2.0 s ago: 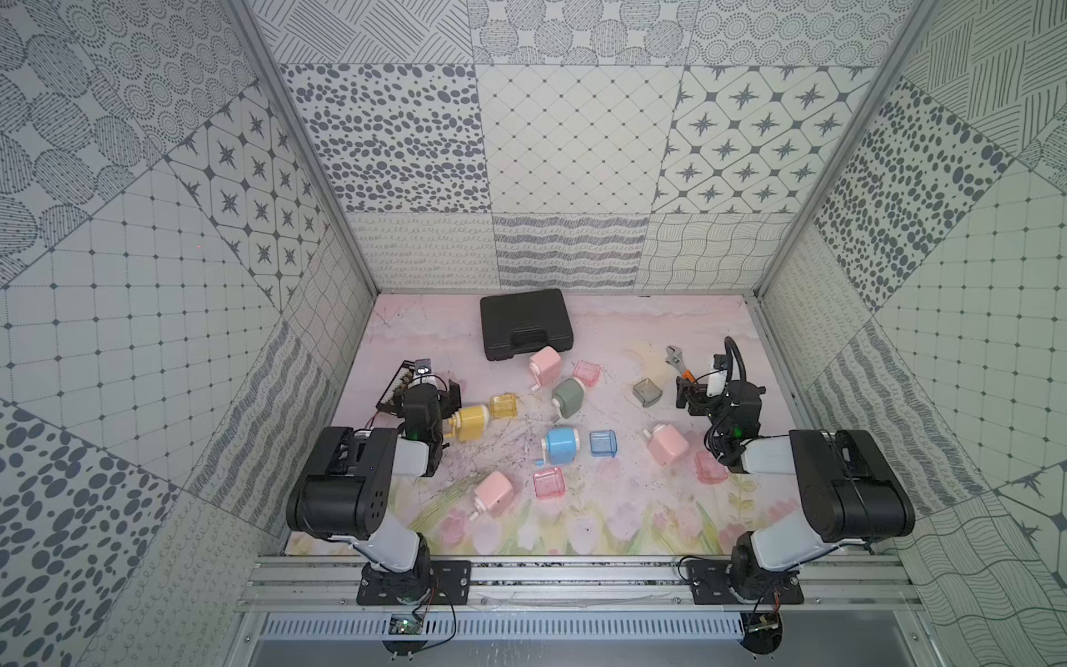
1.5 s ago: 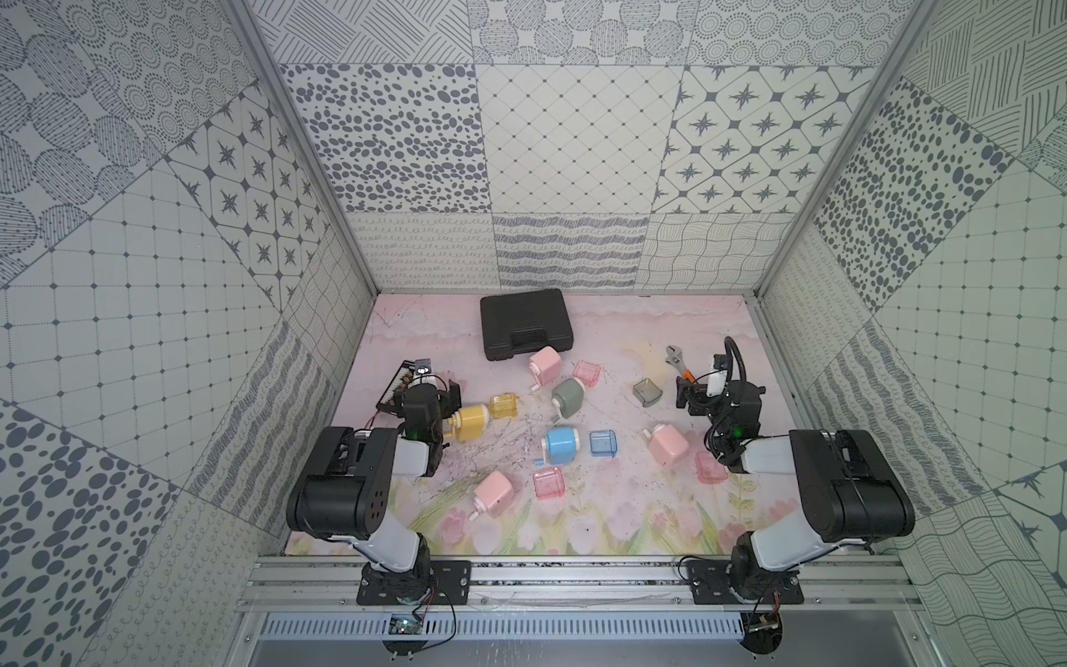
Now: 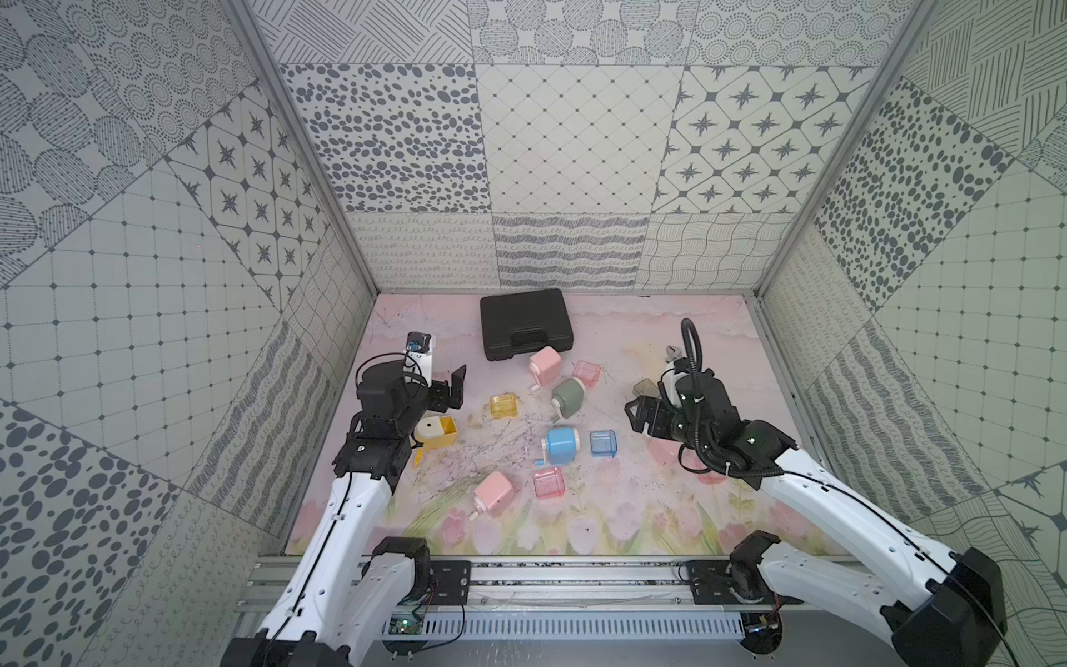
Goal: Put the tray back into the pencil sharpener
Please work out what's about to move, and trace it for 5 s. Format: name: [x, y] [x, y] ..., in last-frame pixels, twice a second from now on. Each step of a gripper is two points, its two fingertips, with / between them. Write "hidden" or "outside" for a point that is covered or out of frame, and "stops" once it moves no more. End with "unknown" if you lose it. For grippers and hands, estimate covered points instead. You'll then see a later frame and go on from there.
pink pencil sharpener: [493, 492] [493, 492] [493, 492] [493, 492] [493, 492] [493, 492] [493, 492] [493, 492] [495, 491] [509, 491] [536, 492]
clear pink tray: [549, 484] [549, 484] [549, 484] [549, 484] [549, 484] [570, 489] [587, 492] stops
robot's left gripper: [419, 359]/[463, 368] [436, 373]/[475, 387] [439, 384]/[477, 405] [437, 396]/[475, 419] [445, 404]/[479, 430] [457, 409]/[486, 439] [468, 434]/[490, 470] [484, 462]/[499, 500] [485, 482]/[497, 513] [487, 487]/[495, 511] [523, 486]/[526, 512]
robot's right gripper: [626, 408]/[660, 415] [575, 481]/[606, 476] [555, 481]/[572, 478] [554, 479]/[562, 477] [559, 478]/[560, 478] [581, 483]/[581, 483] [607, 488]/[609, 488] [602, 480]/[613, 480] [608, 480]/[620, 481] [610, 480]/[621, 481] [617, 479]/[629, 481]

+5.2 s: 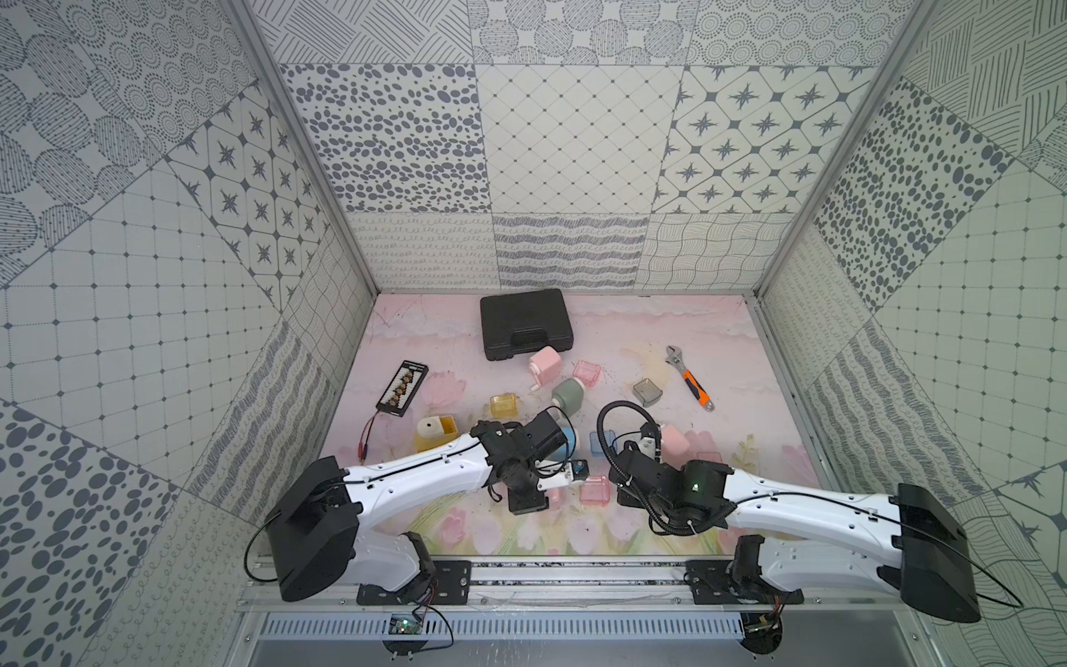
pink pencil sharpener: [547, 492] [559, 491] [561, 490] [561, 490] [563, 490] [565, 490] [566, 490] [568, 490] [569, 490] [567, 483] [552, 447]
robot's left gripper: [538, 481]/[540, 508] [552, 472]/[555, 504] [546, 475]/[549, 509] [552, 476]/[555, 503] [555, 477]/[557, 503] [558, 477]/[559, 503] [559, 477]/[561, 503] [561, 477]/[562, 503] [561, 477]/[563, 503] [563, 478]/[565, 504] [542, 441]/[555, 465]
robot's right gripper: [621, 481]/[633, 483] [631, 483]/[643, 485] [617, 485]/[629, 488] [604, 486]/[614, 489] [592, 491]/[600, 492] [583, 487]/[592, 489] [602, 486]/[609, 489] [590, 492]/[597, 494] [585, 492]/[592, 494] [596, 479]/[604, 483] [621, 460]/[631, 464]

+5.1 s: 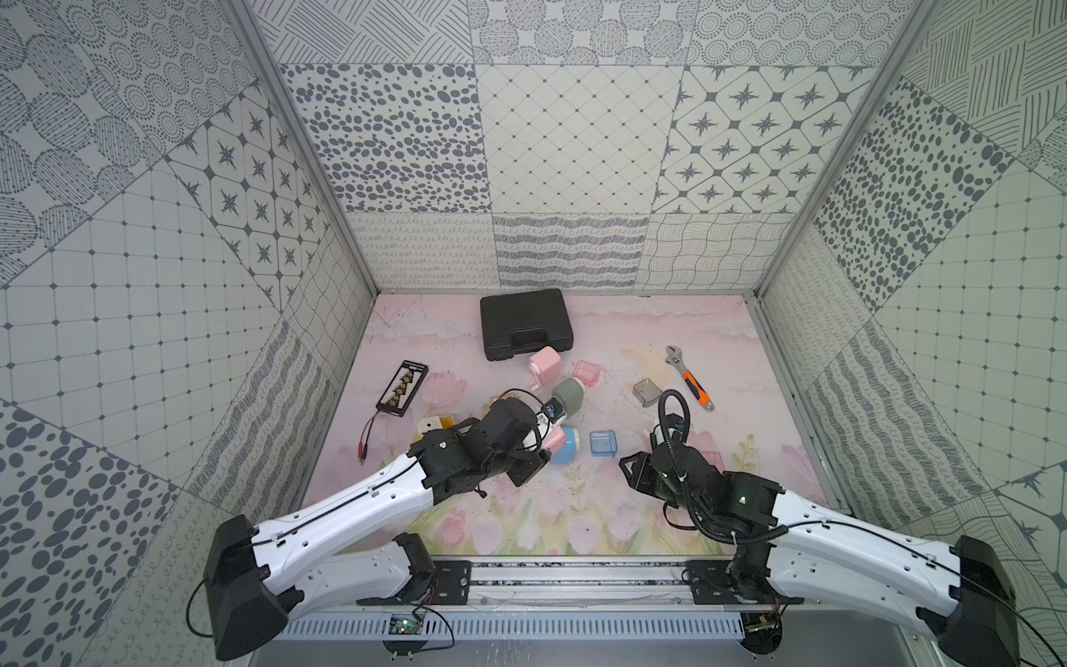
pink pencil sharpener: [549, 440] hidden hidden hidden hidden hidden hidden hidden [472, 377] stops
robot's left gripper: [530, 431]/[547, 452] [469, 398]/[493, 405] [447, 389]/[471, 388] [458, 383]/[480, 382] [461, 386]/[483, 384] [462, 385]/[484, 384] [458, 380]/[487, 378] [443, 360]/[471, 357] [386, 366]/[414, 355] [334, 371]/[362, 352] [322, 375]/[351, 354]
robot's right gripper: [620, 462]/[630, 466] [616, 460]/[627, 463] [614, 458]/[625, 462] [613, 459]/[624, 462] [611, 459]/[622, 462] [612, 459]/[625, 463] [610, 456]/[627, 459] [569, 439]/[590, 434] [489, 452]/[495, 425] [455, 441]/[455, 423] [447, 441]/[447, 428]

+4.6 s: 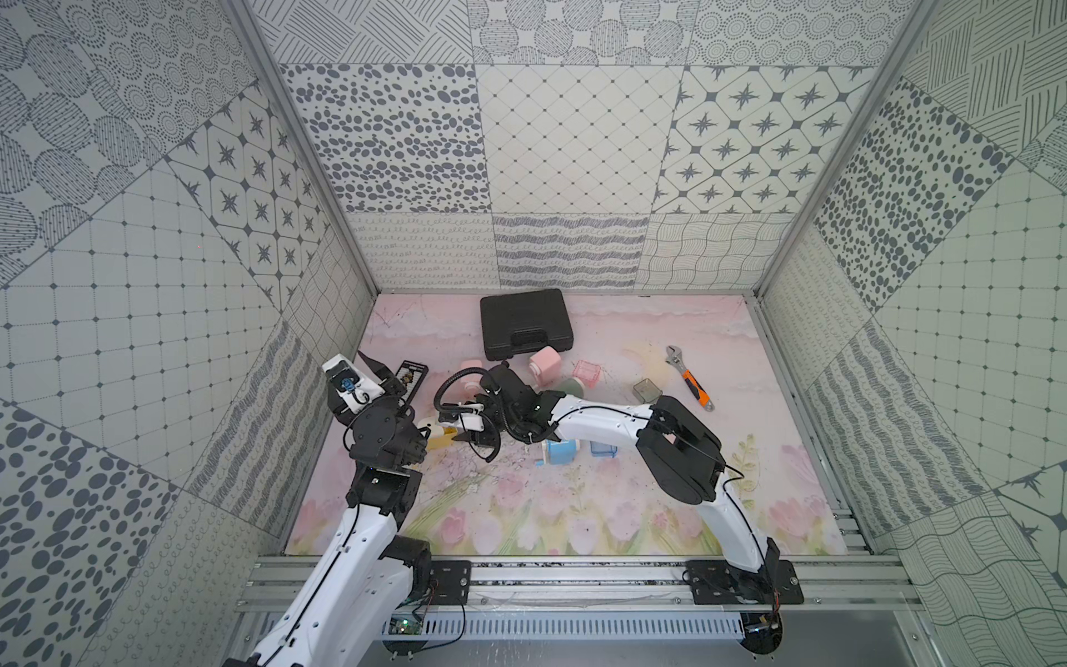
yellow pencil sharpener: [435, 434] [435, 434] [435, 434] [437, 433] [461, 425] [513, 417] [547, 419] [527, 439] [517, 445] [512, 465] [506, 484]
robot's left gripper: [329, 373]/[358, 353] [322, 375]/[350, 354] [320, 376]/[348, 355] [317, 377]/[345, 355] [299, 333]/[333, 313] [394, 317]/[432, 325] [490, 385]/[510, 425] [517, 423]/[523, 464] [519, 434]/[521, 459] [510, 453]/[512, 478] [503, 491]/[501, 514]
robot's right gripper: [452, 440]/[452, 424] [446, 441]/[446, 429] [442, 441]/[442, 437] [441, 442]/[441, 442] [464, 440]/[464, 440] [538, 428]/[538, 428] [559, 439]/[559, 439] [542, 457]/[542, 457] [535, 462]/[535, 462] [556, 450]/[565, 425] [595, 434]/[611, 423]

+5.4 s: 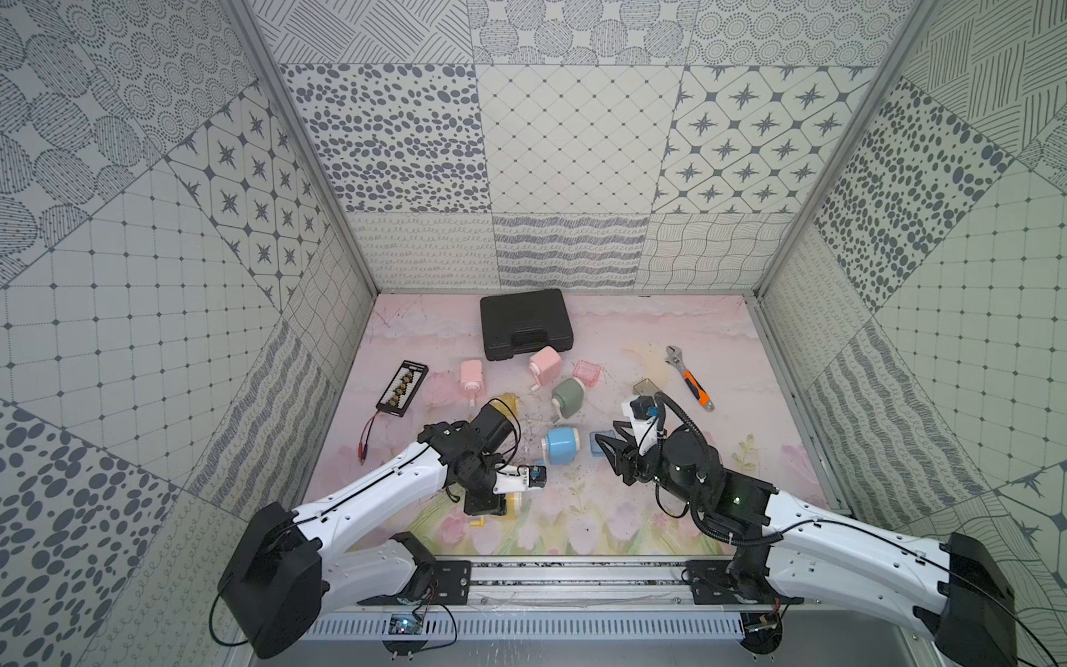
clear yellow tray: [504, 405] [504, 405] [504, 405] [504, 405] [504, 405] [504, 405] [504, 405] [511, 403] hidden [565, 500] [568, 501]
robot's left gripper: [504, 490]/[503, 513] [506, 483]/[505, 517] [509, 445]/[516, 487] [437, 396]/[473, 409] [389, 412]/[424, 398] [395, 416]/[427, 400] [396, 415]/[426, 400] [410, 400]/[443, 393] [434, 391]/[469, 403] [468, 418]/[492, 447] [490, 455]/[502, 492]
robot's right gripper: [596, 437]/[611, 426] [592, 436]/[607, 424] [571, 418]/[586, 409] [509, 402]/[525, 397] [507, 403]/[520, 402] [508, 395]/[515, 394] [513, 397]/[513, 397] [519, 396]/[519, 396] [550, 431]/[550, 431] [573, 494]/[573, 494] [580, 500]/[583, 501]

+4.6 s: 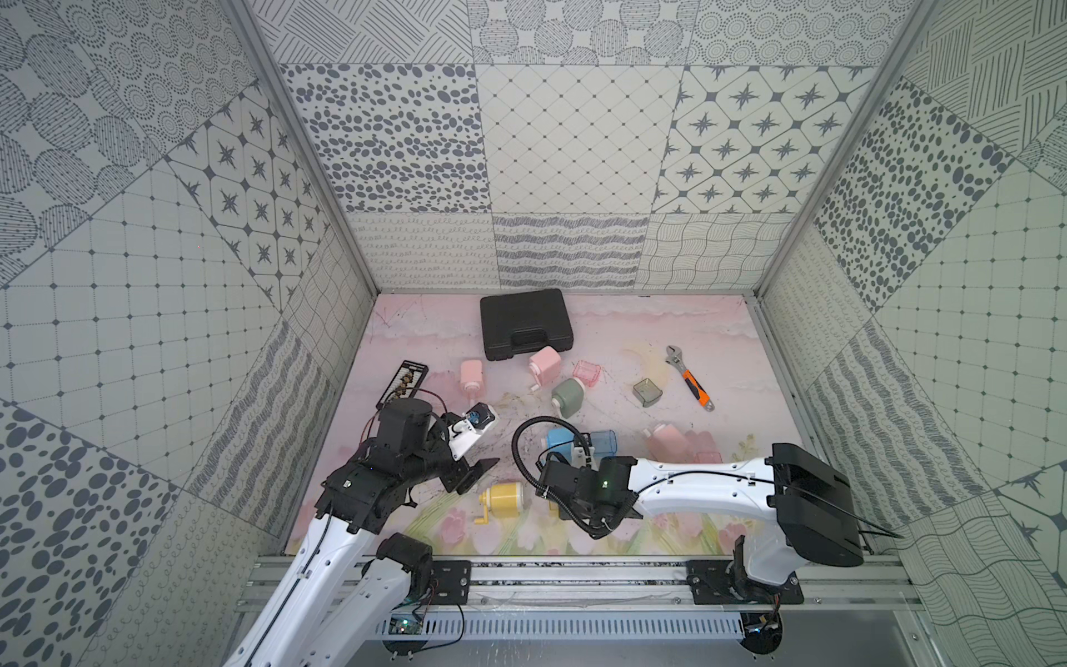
yellow pencil sharpener: [502, 499] [502, 499] [502, 499] [502, 499] [502, 499] [520, 502] [539, 499] stops
robot's left gripper: [476, 427]/[497, 459] [491, 460]/[501, 497] [494, 474]/[500, 510] [500, 485]/[502, 512] [505, 488]/[505, 511] [523, 491]/[522, 515] [540, 488]/[539, 511] stops

